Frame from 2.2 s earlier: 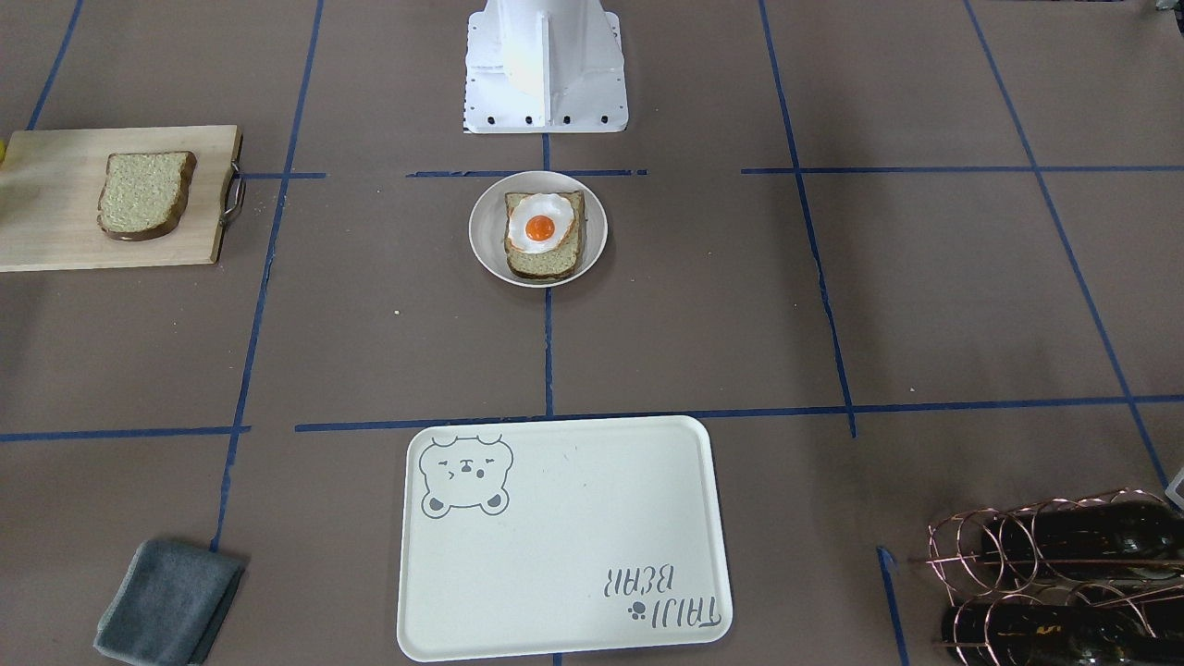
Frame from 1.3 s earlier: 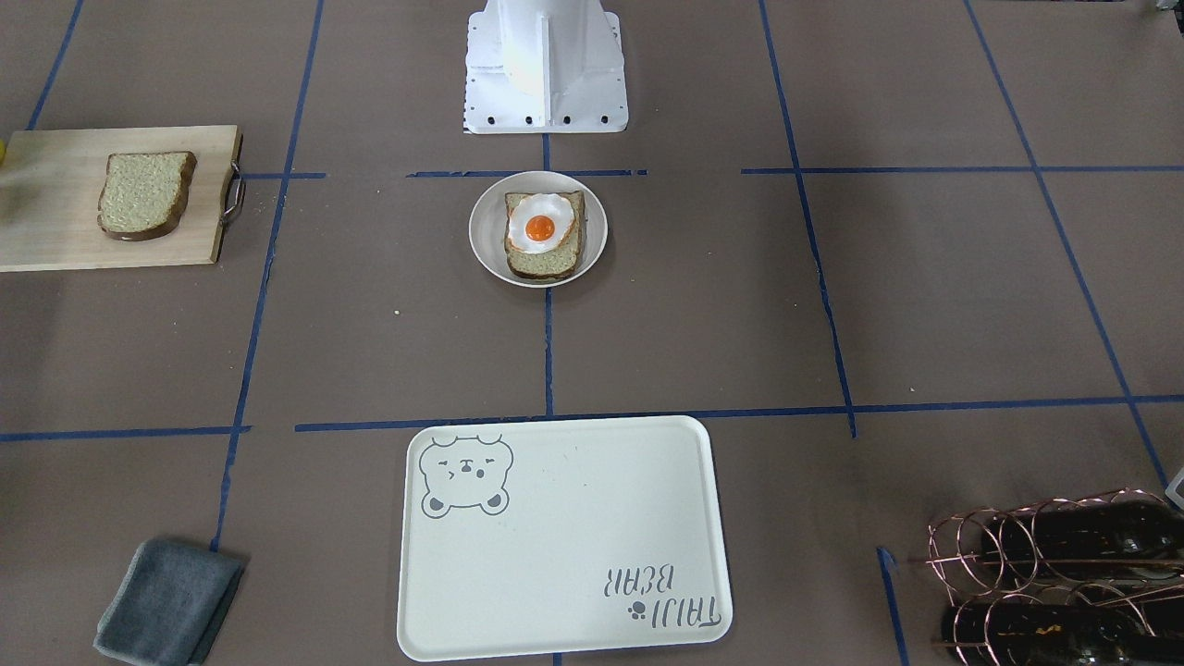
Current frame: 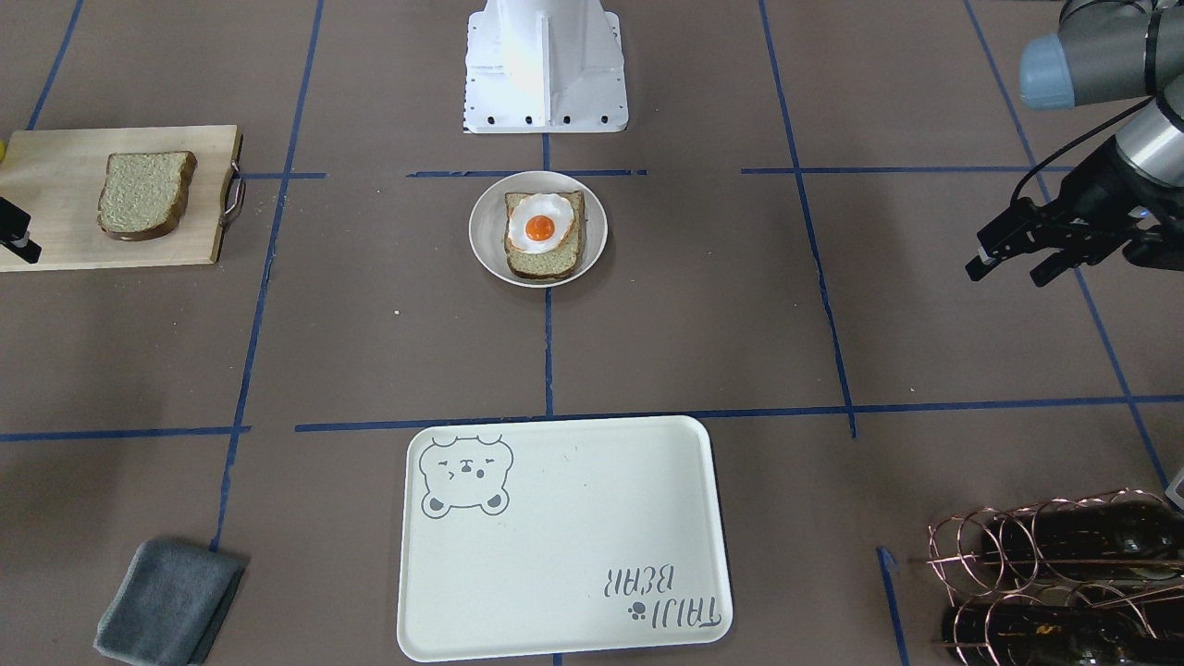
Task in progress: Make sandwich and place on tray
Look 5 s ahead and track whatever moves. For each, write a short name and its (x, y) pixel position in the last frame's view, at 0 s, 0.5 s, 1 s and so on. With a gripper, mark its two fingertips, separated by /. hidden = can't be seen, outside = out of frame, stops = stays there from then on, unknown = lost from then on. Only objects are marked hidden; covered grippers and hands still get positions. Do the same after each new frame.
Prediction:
bread slice: (146, 194) (146, 194) (146, 194) (146, 194) (146, 194) (146, 194) (145, 194) (144, 194) (153, 196) (204, 204) (255, 212)
robot's left gripper: (1033, 281)/(973, 275) (940, 279)/(883, 275) (840, 272)/(784, 271) (807, 266)/(752, 266) stops
robot's right gripper: (34, 258)/outside (82, 223)/(18, 230) (114, 213)/(54, 218) (133, 205)/(76, 209) (127, 199)/(89, 202) (126, 196)/(98, 198) (124, 197)/(95, 199) (116, 199)/(104, 200) (123, 199)/(113, 200) (141, 189)/(136, 190) (190, 199)/(187, 201)

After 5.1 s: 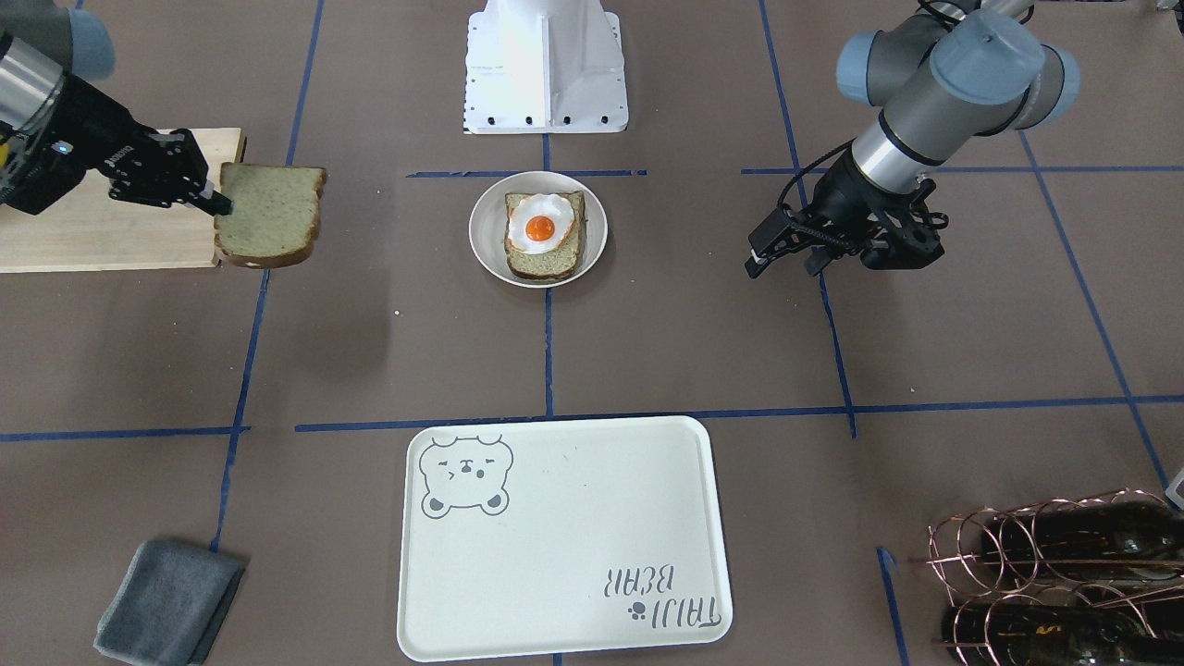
bread slice: (270, 215) (382, 220) (493, 226) (549, 230) (548, 232) stops
robot's left gripper: (806, 272)/(751, 273) (807, 274)/(753, 276) (808, 275)/(754, 278) (807, 278)/(753, 281) (774, 267)/(720, 265) (697, 239)/(646, 235) (643, 218)/(606, 216) (619, 217)/(594, 216) (614, 222)/(597, 222) (605, 227)/(591, 227) (595, 223)/(593, 223)
robot's right gripper: (232, 212)/(229, 213) (424, 224)/(421, 226) (515, 229)/(512, 230) (521, 233)/(510, 237) (517, 214)/(468, 233) (461, 240)/(398, 250) (399, 253)/(328, 259) (381, 253)/(308, 260) (382, 252)/(310, 259) (381, 253)/(308, 259) (369, 254)/(296, 260)

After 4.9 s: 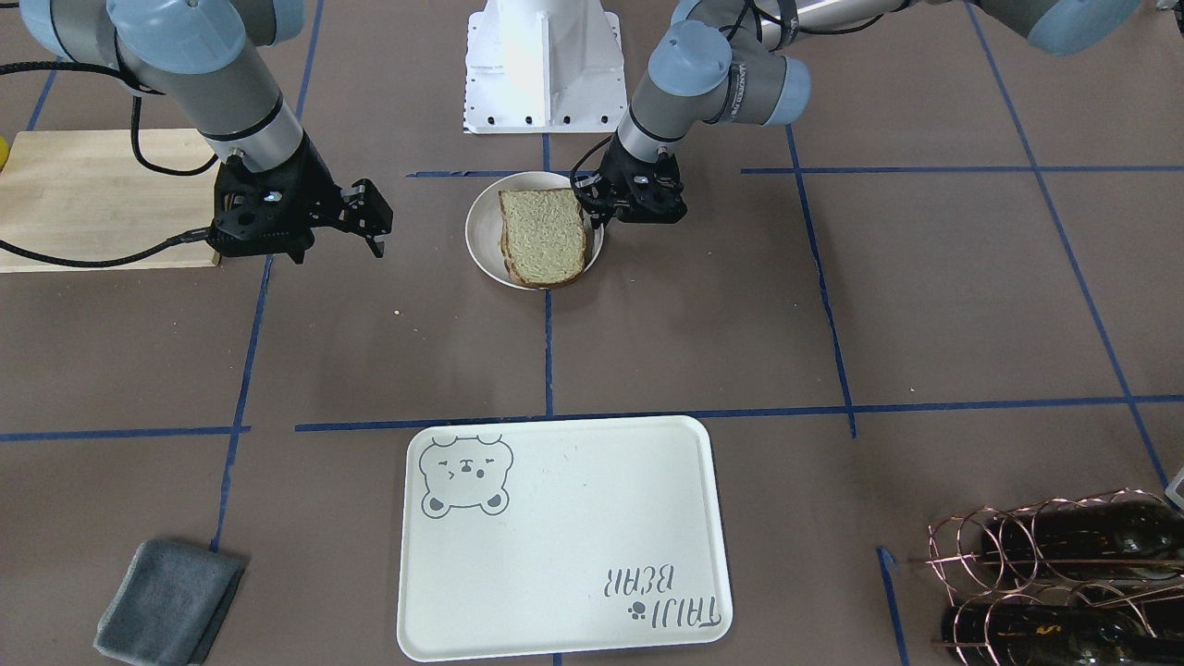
bread slice: (544, 235) (536, 251) (529, 267) (531, 369) (547, 441) (570, 484) (589, 520) stops
round white plate: (535, 229) (524, 245) (513, 261) (514, 365) (529, 438) (549, 483) (566, 520) stops
bread slice: (540, 237) (531, 253) (522, 270) (522, 372) (536, 441) (555, 482) (572, 516) stops
robot's left gripper: (597, 225)/(595, 225) (588, 221)/(586, 221) (576, 232)/(573, 232) (576, 331)/(574, 332) (607, 420)/(605, 421) (622, 458)/(620, 460) (621, 461)/(618, 463) (655, 427)/(611, 453) (718, 374)/(664, 391) (813, 331)/(747, 337) (1002, 324)/(925, 318)
robot's right gripper: (377, 254)/(304, 260) (317, 258)/(242, 264) (231, 268)/(150, 278) (163, 269)/(78, 281) (155, 268)/(70, 280) (152, 269)/(67, 281) (152, 269)/(66, 281) (149, 270)/(63, 282) (114, 271)/(25, 281) outside outside

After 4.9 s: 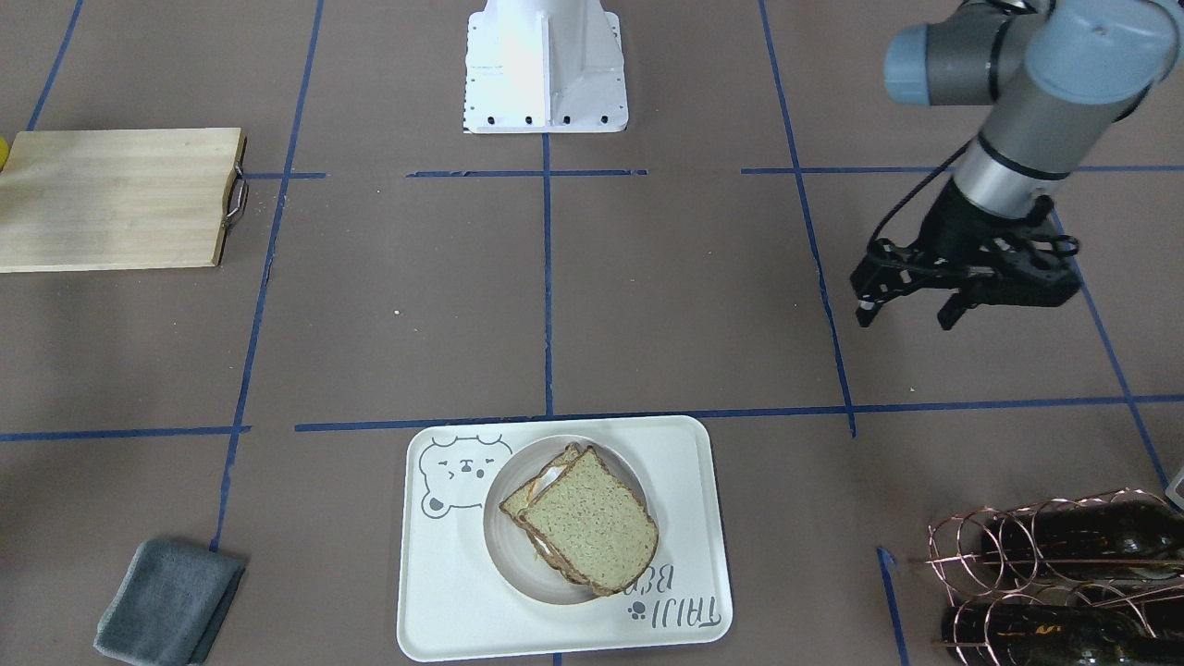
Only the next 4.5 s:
robot's left gripper: (942, 325)/(868, 321) (1139, 297)/(1059, 285) outside/(1177, 251) outside outside outside stops

